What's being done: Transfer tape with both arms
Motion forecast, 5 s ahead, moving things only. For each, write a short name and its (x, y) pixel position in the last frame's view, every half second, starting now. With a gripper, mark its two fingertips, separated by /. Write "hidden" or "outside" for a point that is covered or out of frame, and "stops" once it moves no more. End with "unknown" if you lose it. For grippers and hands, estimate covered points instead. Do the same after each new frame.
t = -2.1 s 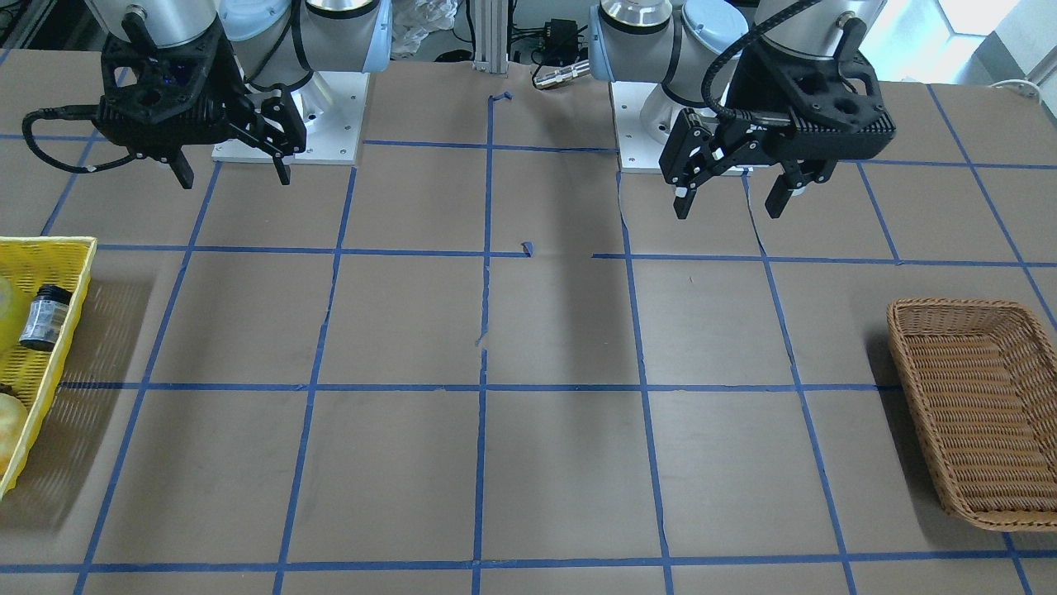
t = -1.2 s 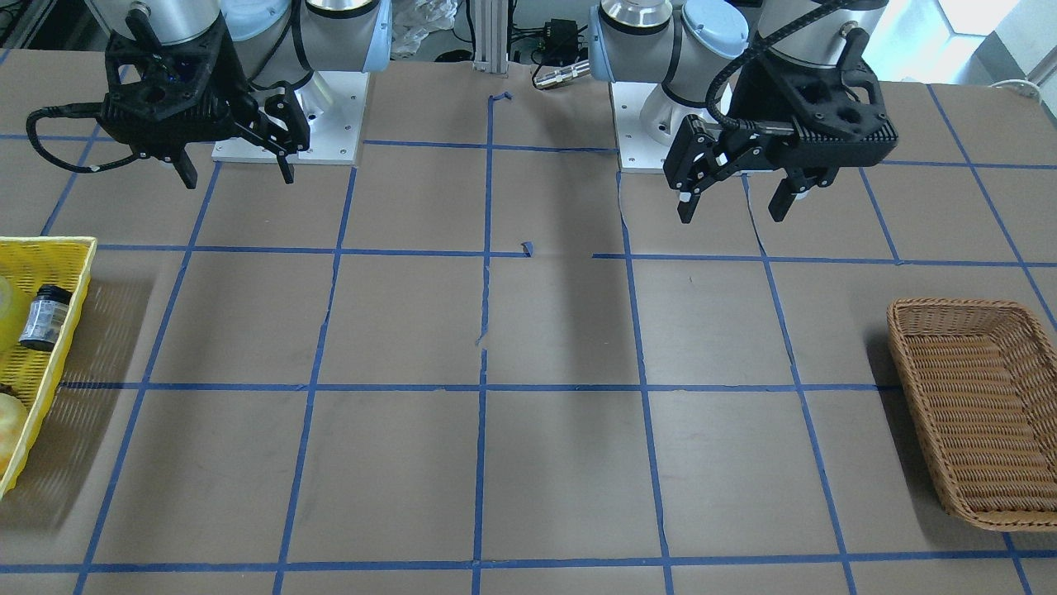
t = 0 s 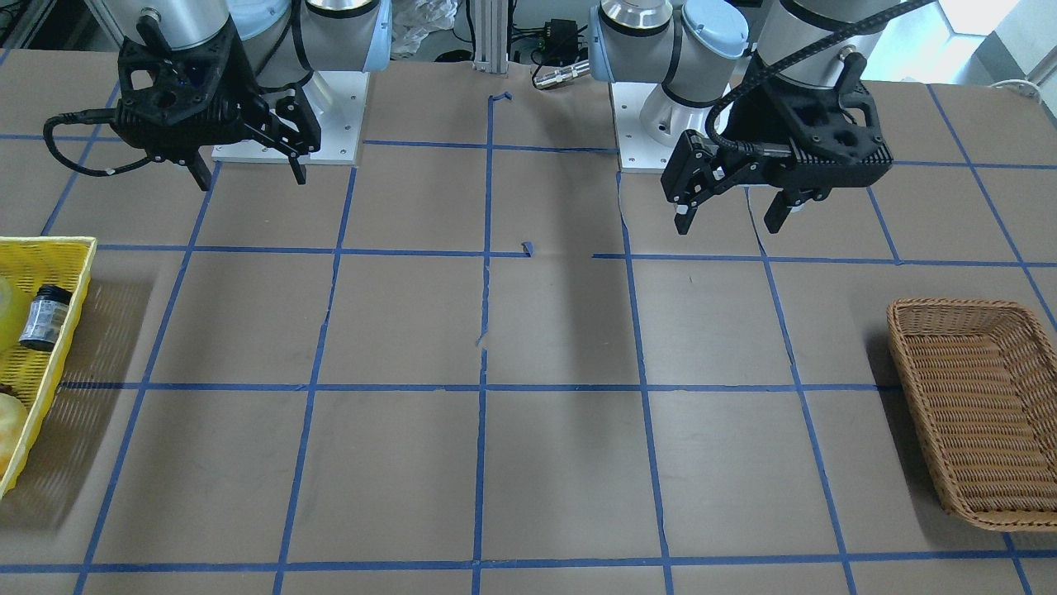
robot's left gripper: (765, 229)/(684, 231) (779, 261)/(696, 265) (773, 295)/(691, 299) (774, 293)/(692, 296) (762, 291)/(680, 293) (759, 287)/(677, 289) (753, 297)/(673, 299) (748, 304)/(669, 306) (755, 306)/(677, 309) stops
robot's right gripper: (299, 180)/(213, 185) (300, 181)/(215, 186) (300, 186)/(214, 192) (243, 228)/(155, 231) (29, 263)/outside outside (6, 291)/outside (32, 292)/outside (37, 290)/outside (23, 289)/outside (26, 290)/outside

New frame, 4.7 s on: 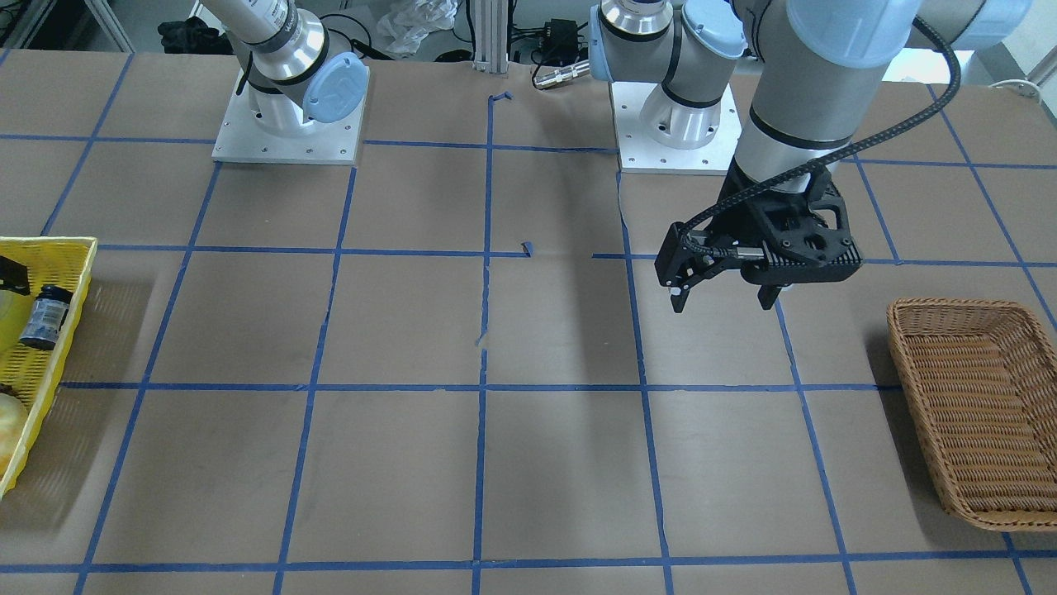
yellow tape roll: (0, 307) hidden hidden hidden (84, 336) (251, 371) (420, 407) (450, 408) (479, 409) (489, 405) (489, 402)
robot's left gripper: (758, 303)/(679, 307) (758, 305)/(679, 309) (762, 291)/(682, 294) (770, 255)/(688, 260) (770, 247)/(688, 252) (771, 249)/(689, 254) (774, 252)/(691, 257) (775, 253)/(693, 259) (774, 254)/(692, 259) (763, 257)/(683, 263) (736, 272)/(662, 284)
robot's right gripper: (25, 289)/outside (24, 292)/outside outside outside (79, 306)/(62, 306) (320, 361)/(305, 357) (470, 406)/(457, 399) (504, 418)/(493, 409) (519, 414)/(499, 399) (473, 416)/(416, 386) (262, 355)/(189, 335)

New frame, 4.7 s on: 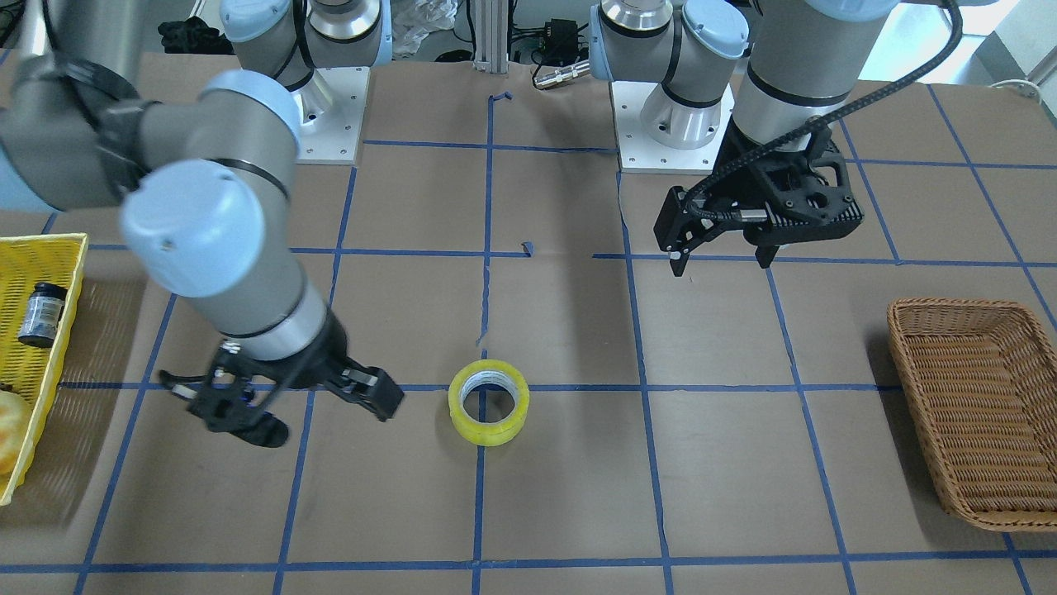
yellow tape roll: (489, 402) (489, 402) (489, 402) (489, 402) (491, 402) (510, 406) (529, 410) (608, 392) (800, 329) (936, 323) (983, 343)
robot's left gripper: (756, 262)/(679, 270) (709, 288)/(636, 302) (614, 337)/(551, 349) (572, 378)/(511, 387) (557, 398)/(500, 409) (533, 402)/(500, 408) (543, 411)/(529, 412) (625, 386)/(609, 388) (831, 318)/(814, 319) (996, 307)/(981, 308) (1054, 354)/(1040, 355)
robot's right gripper: (386, 408)/(323, 380) (206, 298)/(124, 283) (211, 242)/(129, 231) (271, 220)/(189, 216) (280, 207)/(198, 205) stops

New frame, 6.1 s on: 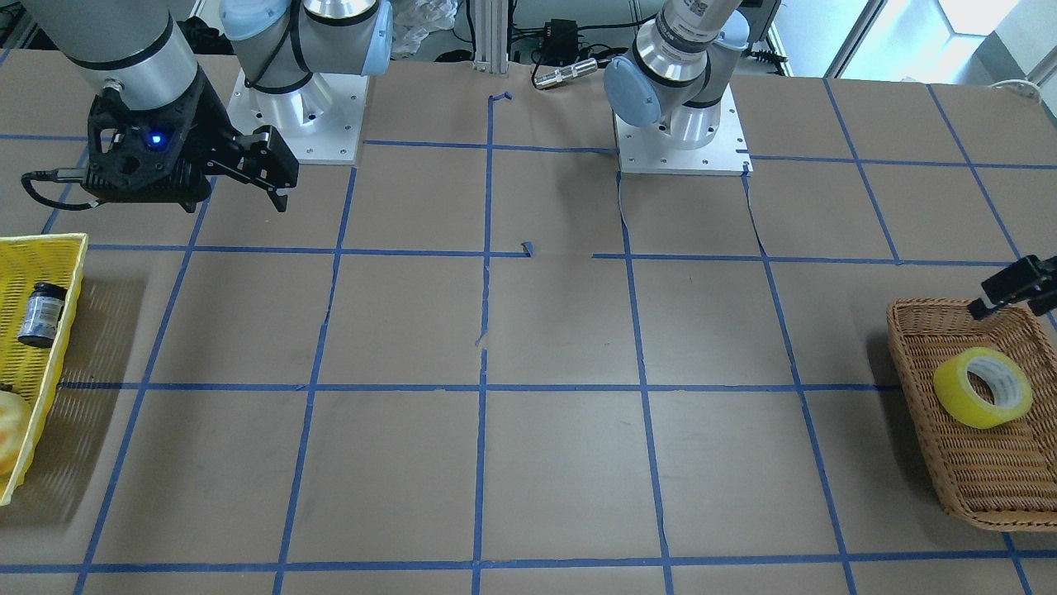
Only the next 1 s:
robot's left gripper: (1026, 309)/(971, 313) (884, 260)/(817, 271) (769, 236)/(688, 242)

